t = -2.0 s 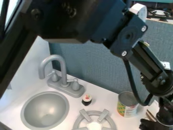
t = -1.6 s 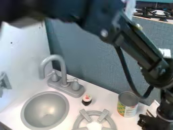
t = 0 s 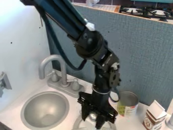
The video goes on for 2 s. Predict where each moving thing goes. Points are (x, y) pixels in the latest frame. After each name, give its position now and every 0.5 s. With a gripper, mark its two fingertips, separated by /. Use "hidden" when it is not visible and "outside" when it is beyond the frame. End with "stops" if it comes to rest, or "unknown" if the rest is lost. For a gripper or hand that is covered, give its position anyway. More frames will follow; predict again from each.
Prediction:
black robot gripper: (84, 120)/(98, 129) (85, 121)/(99, 128) (87, 121)/(100, 127) (86, 122)/(100, 127) (84, 124)/(100, 127)

